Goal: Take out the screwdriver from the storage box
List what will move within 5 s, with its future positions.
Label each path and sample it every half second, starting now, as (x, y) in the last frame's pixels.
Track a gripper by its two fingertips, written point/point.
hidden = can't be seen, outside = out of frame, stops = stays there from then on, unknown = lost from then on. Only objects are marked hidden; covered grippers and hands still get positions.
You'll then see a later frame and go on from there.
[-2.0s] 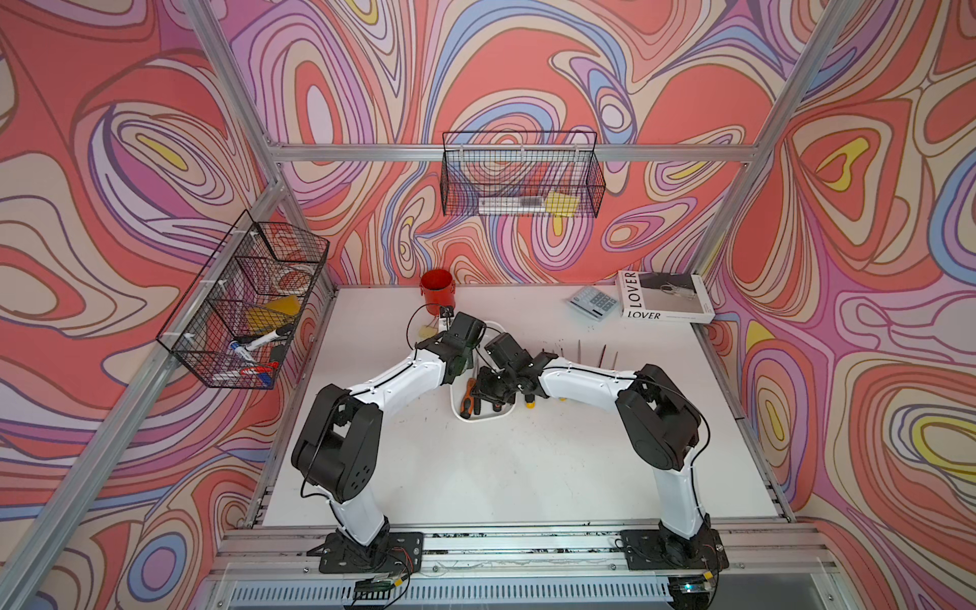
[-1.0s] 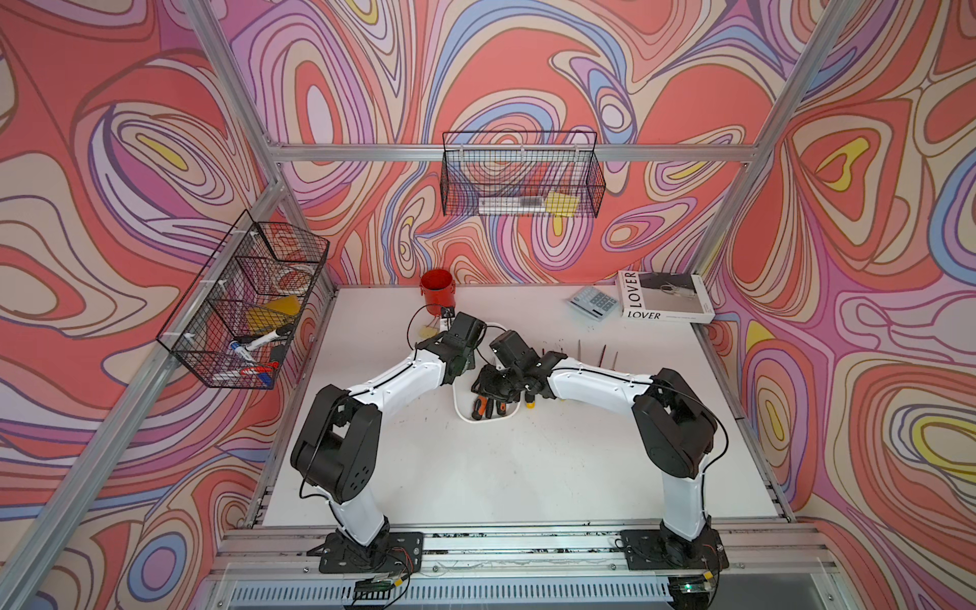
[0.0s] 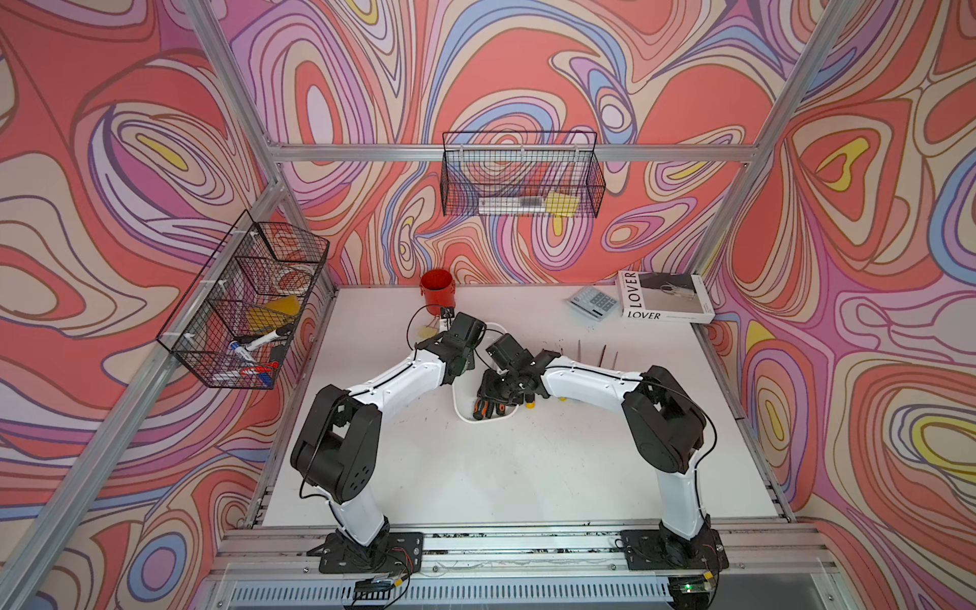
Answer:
small orange-black screwdriver: (485, 396) (485, 396) (485, 396) (491, 395) (507, 367) (539, 360) (545, 373) stops
robot's right gripper: (478, 395)/(492, 398) (475, 393)/(489, 397) (477, 396)/(485, 398) (483, 393)/(491, 395) (496, 364)/(504, 365) (538, 362)/(546, 362) (549, 373)/(557, 372) (548, 377)/(556, 377) (541, 376)/(559, 376) (540, 364)/(568, 365) (501, 367)/(529, 366)

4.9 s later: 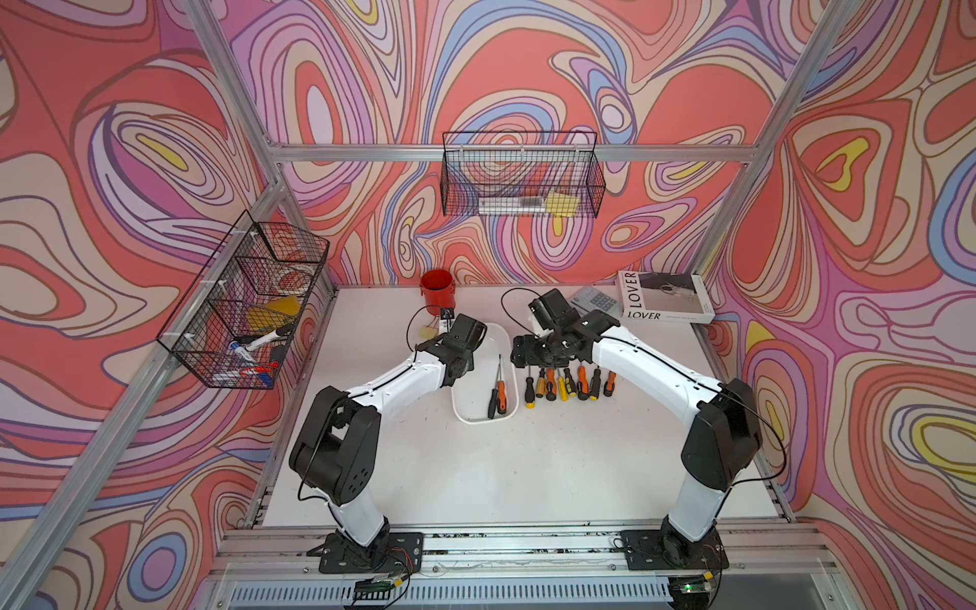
robot's right gripper: (511, 358)/(540, 359) (485, 387)/(511, 386) (488, 402)/(510, 402) (481, 403)/(505, 404) (489, 403)/(504, 404) (496, 393)/(511, 395) (491, 386)/(507, 387) (479, 398)/(503, 399) (483, 394)/(501, 396) (492, 397)/(500, 397) (490, 400)/(499, 400)

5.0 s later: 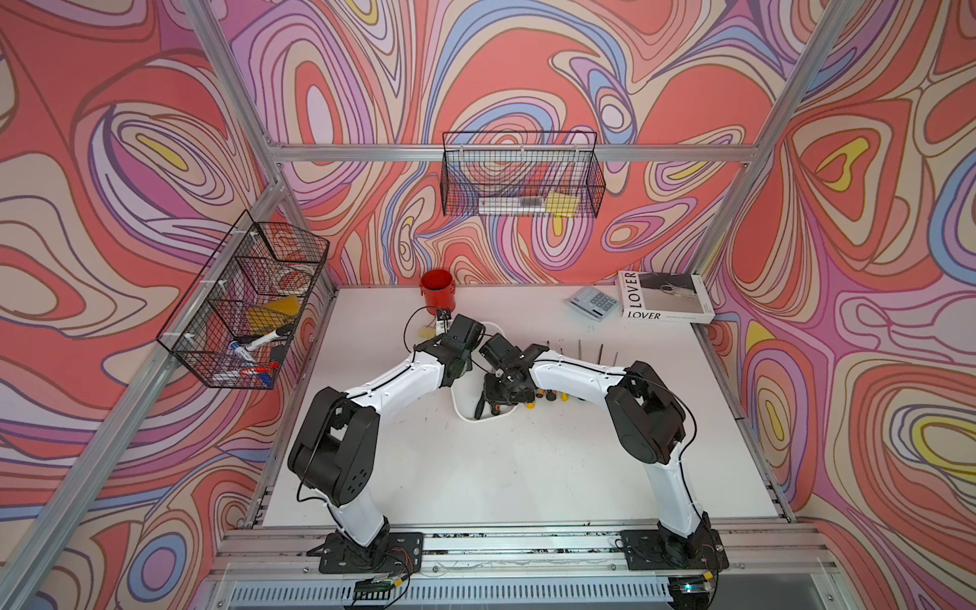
orange-handled screwdriver: (496, 389) (500, 387) (514, 364) (514, 370) (514, 375) stops
robot's right gripper: (490, 400)/(499, 400) (494, 397)/(503, 398) (508, 365)/(518, 366) (510, 382)/(519, 382) (505, 389)/(524, 391) (500, 359)/(524, 364) (476, 389)/(497, 396) (464, 397)/(482, 405) (468, 400)/(481, 406) (472, 402)/(478, 405) (481, 390)/(487, 392)

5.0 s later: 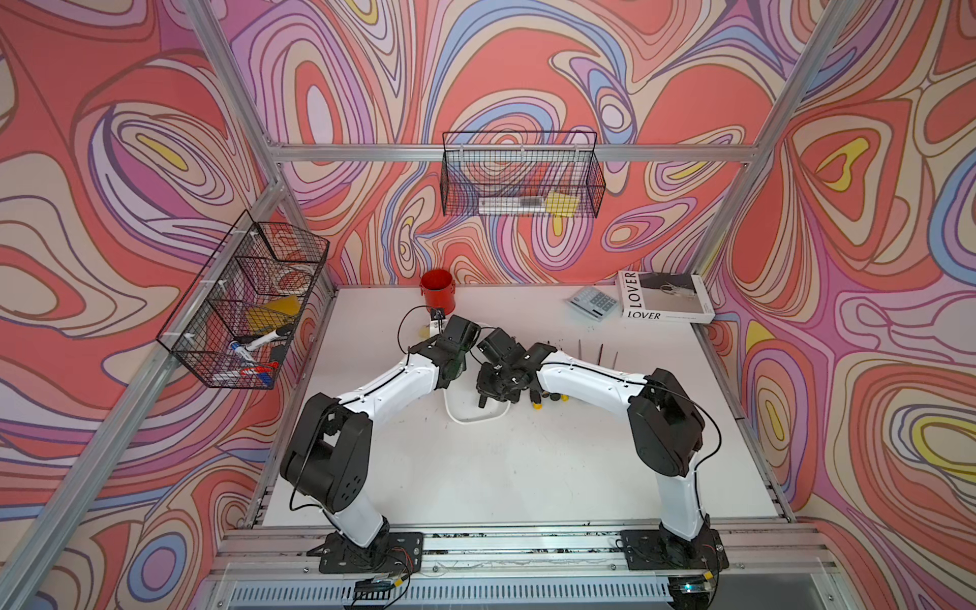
white storage box: (476, 374) (469, 374) (457, 376) (460, 383) stops
black-handled screwdriver: (486, 386) (515, 359) (509, 369) (504, 382) stops
robot's left gripper: (437, 355)/(440, 354) (431, 353)/(434, 353) (419, 357)/(422, 356) (424, 363)/(427, 362) (429, 366)/(432, 366) (433, 368)/(436, 368) (422, 372)/(444, 372) (393, 332)/(435, 325) (365, 364)/(405, 360) stops
robot's right gripper: (481, 390)/(487, 392) (508, 361)/(515, 363) (504, 373)/(510, 374) (500, 390)/(506, 391) (506, 389)/(512, 390) (500, 381)/(519, 383) (505, 354)/(527, 356) (523, 325)/(562, 322) (600, 326)/(643, 324) (606, 351)/(644, 349) (616, 353)/(653, 355)

